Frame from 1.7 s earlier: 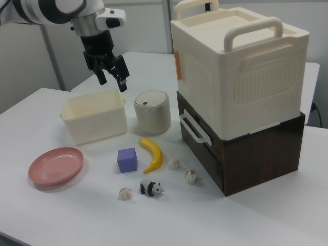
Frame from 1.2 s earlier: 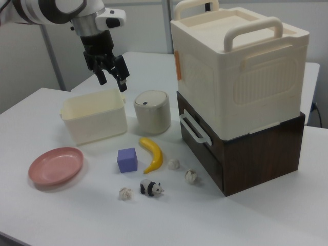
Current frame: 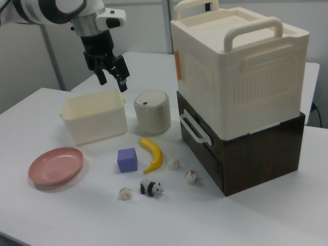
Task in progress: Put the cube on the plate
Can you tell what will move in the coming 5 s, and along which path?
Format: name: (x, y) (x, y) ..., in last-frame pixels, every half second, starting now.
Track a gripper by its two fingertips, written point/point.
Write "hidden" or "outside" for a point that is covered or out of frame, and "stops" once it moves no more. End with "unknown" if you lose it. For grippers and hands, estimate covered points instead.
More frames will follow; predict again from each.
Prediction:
robot gripper: (103, 84)/(124, 91) (106, 83)/(126, 90) (109, 83)/(129, 89) (109, 84)/(130, 89) (107, 92)/(128, 96) (102, 110)/(124, 113) (98, 128)/(119, 129) (101, 142)/(122, 142) (106, 155)/(126, 153) (111, 158)/(130, 156) (115, 159)/(134, 157)

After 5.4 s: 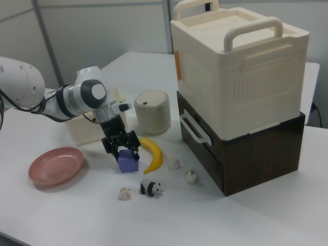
purple cube: (128, 160) (121, 157) (114, 155) (101, 156) (83, 160) (66, 165) (63, 166) stops
robot gripper: (118, 161)/(137, 159) (111, 156)/(129, 156) (104, 151)/(121, 153) (89, 149)/(106, 150) (67, 150)/(84, 148) (46, 151)/(62, 146) (63, 120)/(78, 120) (89, 82)/(103, 89) (99, 77)/(114, 85) (108, 73)/(125, 83) (112, 71)/(131, 82)

